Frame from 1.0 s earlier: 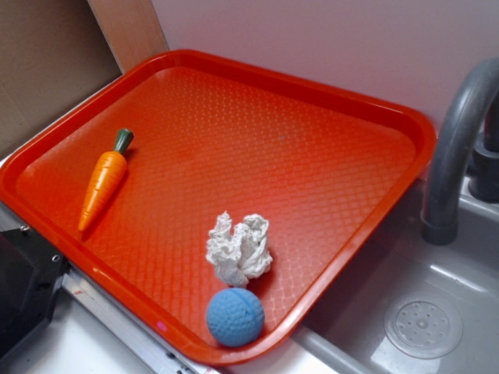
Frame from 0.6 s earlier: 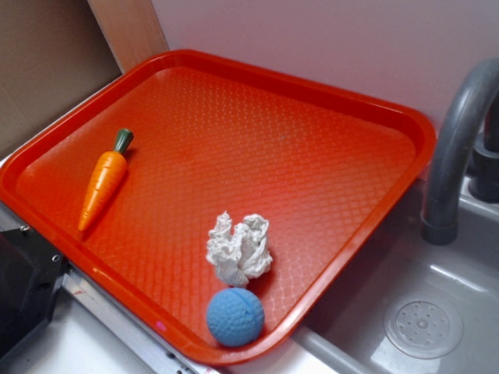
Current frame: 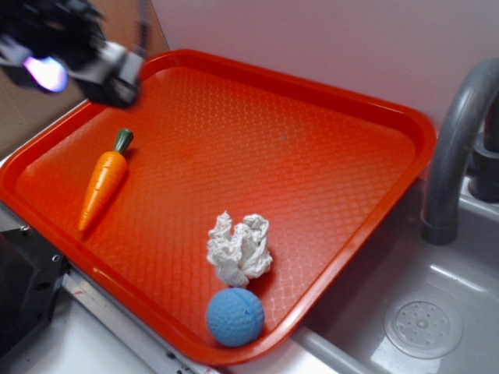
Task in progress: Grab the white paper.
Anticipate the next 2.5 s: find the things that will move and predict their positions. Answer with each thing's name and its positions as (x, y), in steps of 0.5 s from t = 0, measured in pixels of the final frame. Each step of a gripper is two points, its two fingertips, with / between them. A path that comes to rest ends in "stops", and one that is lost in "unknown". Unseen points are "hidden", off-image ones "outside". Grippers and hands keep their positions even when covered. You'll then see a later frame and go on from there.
crumpled white paper: (239, 249) (239, 250) (238, 251) (224, 261) (214, 256) (175, 178)
robot's right gripper: (71, 92)/(128, 108) (204, 198)/(266, 222) (237, 252)/(297, 284) (234, 270)/(282, 300) (230, 265)/(270, 291) (204, 175)/(243, 201)

